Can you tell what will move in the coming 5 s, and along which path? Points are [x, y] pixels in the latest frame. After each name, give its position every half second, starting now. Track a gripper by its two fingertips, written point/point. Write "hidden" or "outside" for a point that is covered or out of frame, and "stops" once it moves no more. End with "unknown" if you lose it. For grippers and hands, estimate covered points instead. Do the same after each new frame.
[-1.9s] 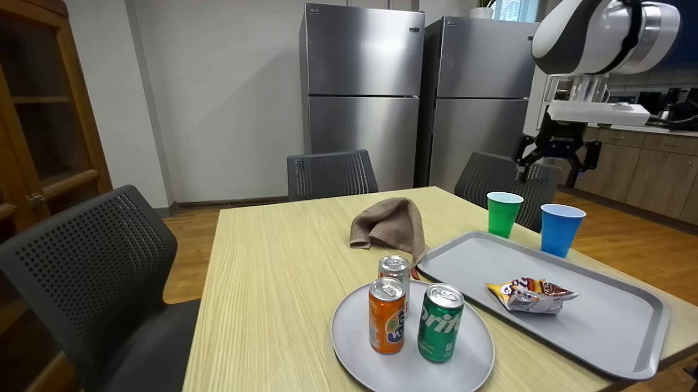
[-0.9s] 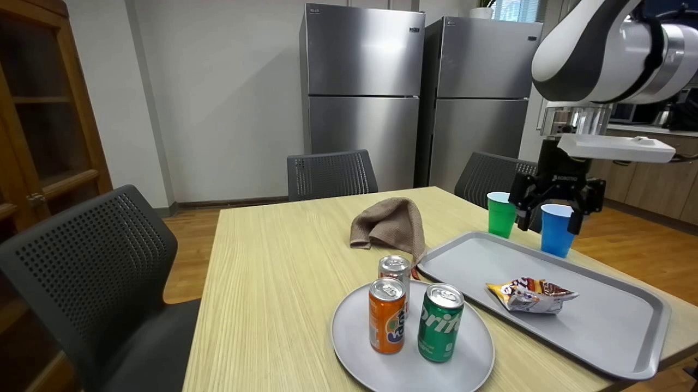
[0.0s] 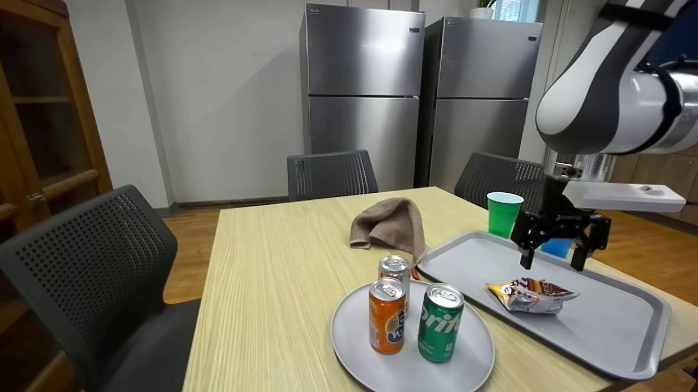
crumpled snack bag: [532, 296] [532, 296] [532, 296] [532, 296] [530, 295] [514, 279] [494, 253] [475, 238] [453, 228] [434, 225] [427, 223]
gripper: [574, 268]/[529, 268] [575, 279]/[529, 279] [570, 281]/[526, 281] [552, 287]/[533, 287] [538, 287]/[538, 287] [519, 272]/[519, 272] [498, 244]/[497, 244] [478, 223]/[478, 223] [457, 219]/[457, 219] [434, 219]/[434, 219] [429, 216]/[429, 216]

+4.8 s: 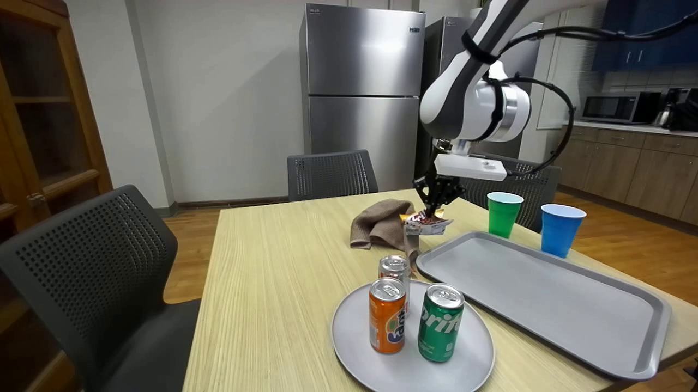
gripper: [429, 217]/[429, 217] [431, 217]/[430, 217] [430, 219]/[430, 219] [427, 220]/[426, 220] [433, 215]/[414, 214] [435, 201]/[404, 198] [436, 200]/[403, 197] [449, 203]/[415, 201] [459, 199]/[424, 198] [453, 203]/[416, 204] [437, 209]/[399, 213]

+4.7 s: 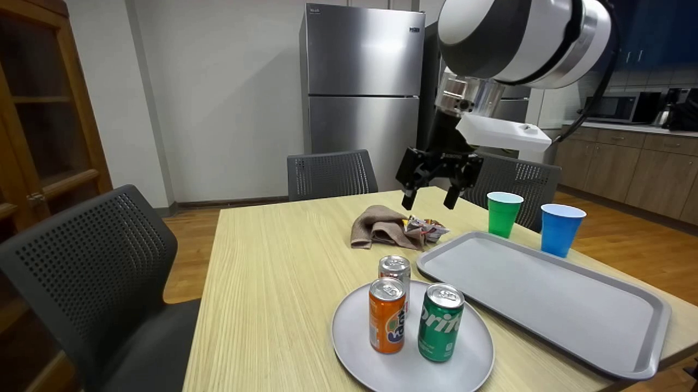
gripper: [446, 207]/[409, 209] [429, 212]/[390, 215] [423, 218]/[383, 223] [424, 233]/[384, 240] [424, 244]/[384, 252] [415, 249]/[375, 258] [410, 258]/[370, 267] [406, 262]/[366, 271] [406, 263]/[367, 272] [406, 266]/[367, 277] [400, 273]/[373, 280]

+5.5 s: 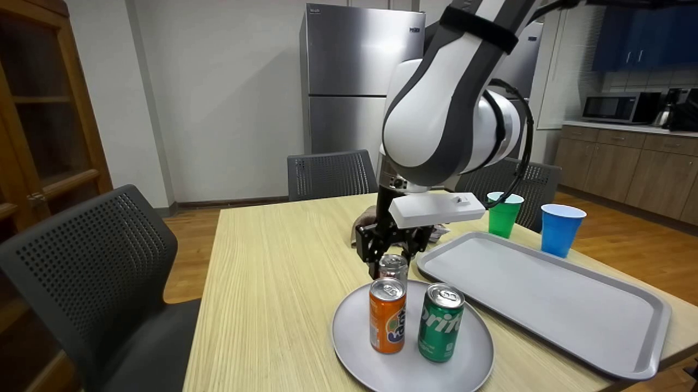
silver Diet Coke can: [392, 287] [399, 269] [419, 252] [445, 241] [470, 235] [488, 233] [501, 236] [505, 243] stops
gripper: [401, 270]/[374, 277] [407, 253]/[381, 258] [430, 239]/[404, 241] [456, 229]/[430, 229] [482, 224]/[456, 224] [502, 223]/[476, 222] [515, 227]/[489, 226] [517, 232]/[492, 232] [520, 217]/[483, 216] [513, 196]/[476, 194] [499, 189]/[461, 188]

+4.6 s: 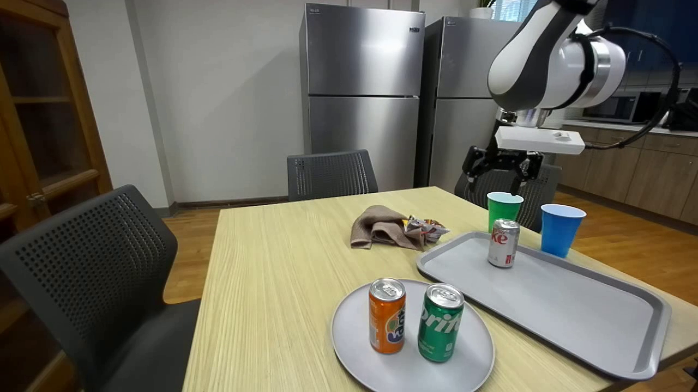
gripper: [511, 194]/[473, 192] [495, 189]/[457, 188] [470, 190]/[431, 191] [438, 197]/[398, 201] [408, 212]/[367, 221] [407, 240]/[367, 256] [414, 262]/[377, 281] [416, 276]/[380, 297] [406, 281]/[370, 303] [399, 287]/[365, 310] [399, 288]/[366, 312]

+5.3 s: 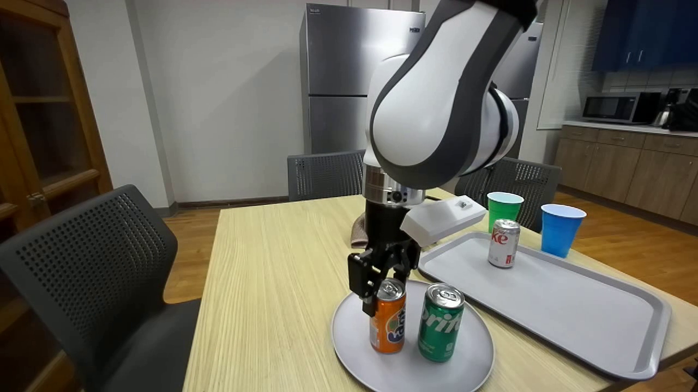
orange Fanta can: [387, 316] [386, 316] [389, 293] [392, 268] [405, 253] [425, 246] [446, 238] [462, 241] [471, 249] [473, 253] [472, 256]
gripper: [396, 294]/[370, 313] [394, 296]/[371, 312] [387, 279]/[364, 293] [394, 253]/[371, 264] [414, 236]/[392, 243] [437, 229]/[415, 234] [458, 226]/[434, 230] [472, 231]/[448, 234] [484, 240]/[460, 243] stops

